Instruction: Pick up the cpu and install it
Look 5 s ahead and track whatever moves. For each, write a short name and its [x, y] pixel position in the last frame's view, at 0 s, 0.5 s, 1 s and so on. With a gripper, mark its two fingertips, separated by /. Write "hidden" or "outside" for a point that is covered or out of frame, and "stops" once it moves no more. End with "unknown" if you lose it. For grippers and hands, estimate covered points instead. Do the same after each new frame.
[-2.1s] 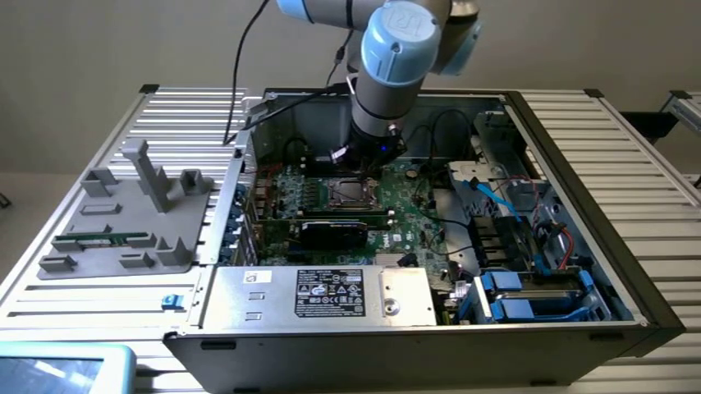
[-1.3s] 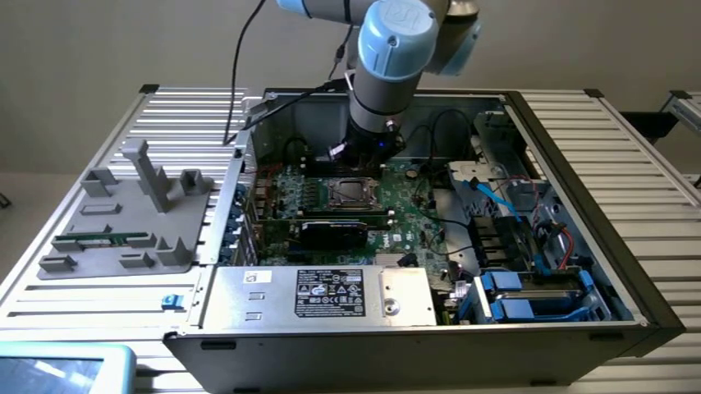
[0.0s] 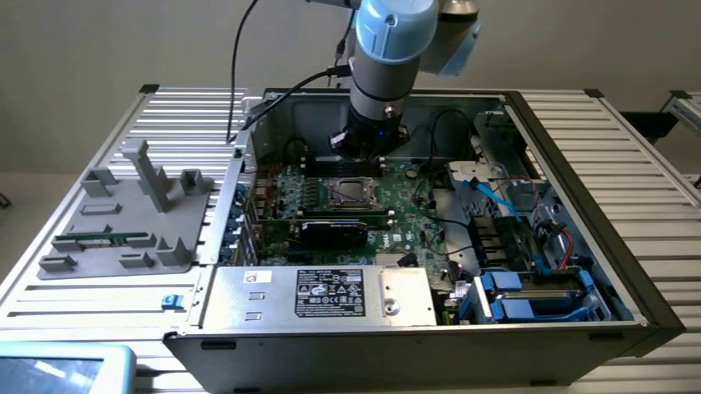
gripper: [363, 165]/[363, 165] [365, 162]/[365, 162] [365, 162]/[365, 162] [366, 163]/[366, 163] [366, 167]/[366, 167] [366, 172]/[366, 172] [365, 177]/[365, 177] stops

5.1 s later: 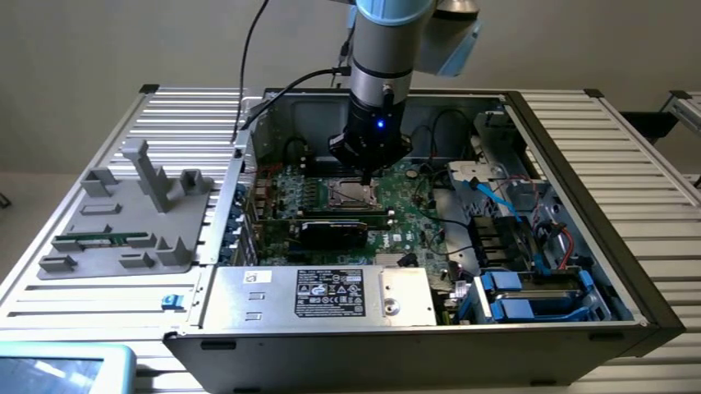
gripper: [365, 181]/[365, 181] [365, 180]/[365, 180] [366, 176]/[366, 176] [366, 180]/[366, 180] [367, 185]/[367, 185] [367, 188]/[367, 188] [368, 187]/[368, 187] [368, 191]/[368, 191] [368, 193]/[368, 193] stops

